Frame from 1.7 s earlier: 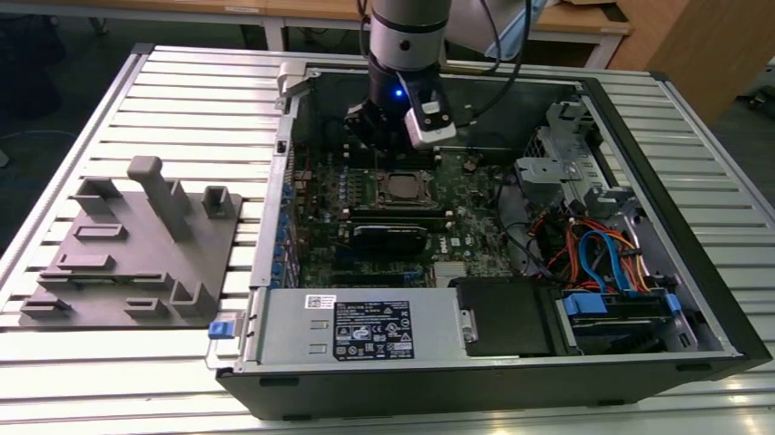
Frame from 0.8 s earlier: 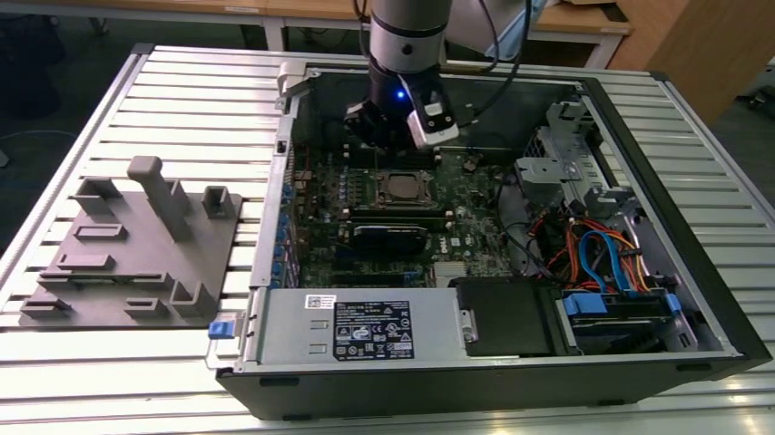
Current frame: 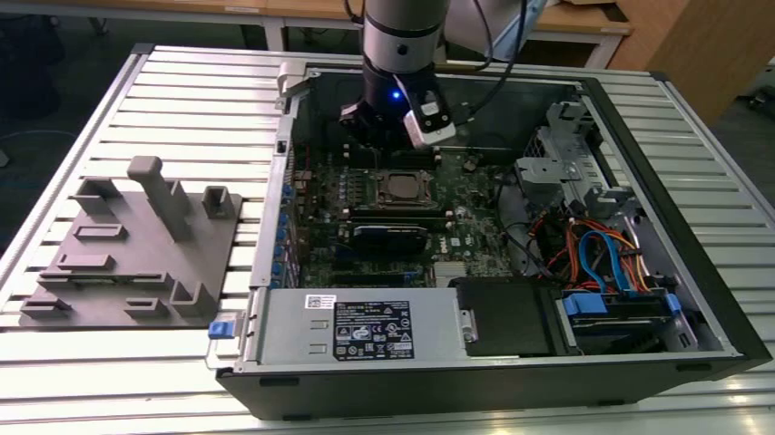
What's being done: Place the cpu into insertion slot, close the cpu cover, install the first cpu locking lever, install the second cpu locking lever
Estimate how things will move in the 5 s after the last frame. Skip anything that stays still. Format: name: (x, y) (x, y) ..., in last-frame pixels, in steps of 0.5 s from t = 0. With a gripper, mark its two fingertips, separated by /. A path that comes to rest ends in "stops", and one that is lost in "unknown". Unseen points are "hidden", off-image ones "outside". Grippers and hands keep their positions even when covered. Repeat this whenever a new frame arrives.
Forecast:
gripper: (384, 172)/(383, 172) (378, 172)/(378, 172) (376, 172)/(375, 172) (375, 172)/(375, 172) (373, 172)/(373, 172) (373, 171)/(373, 171) (373, 168)/(372, 168) (368, 166)/(368, 166) (368, 160)/(367, 160) stops

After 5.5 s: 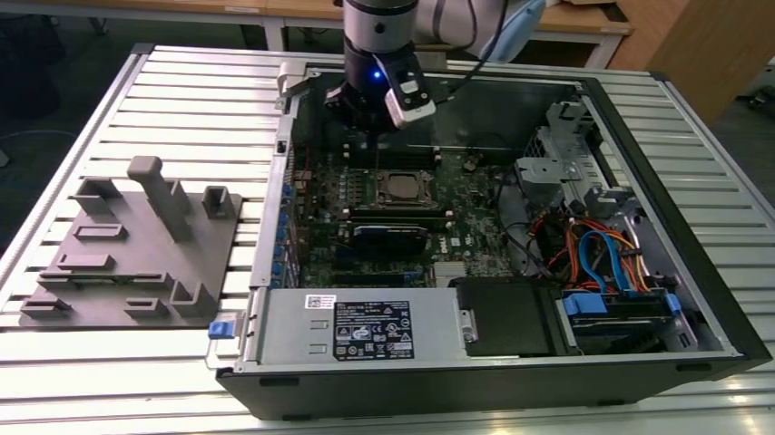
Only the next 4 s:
metal cpu locking lever: (378, 152) (385, 155) (398, 161) stops
gripper: (372, 156)/(371, 156) (380, 156)/(379, 156) (384, 156)/(383, 156) stops

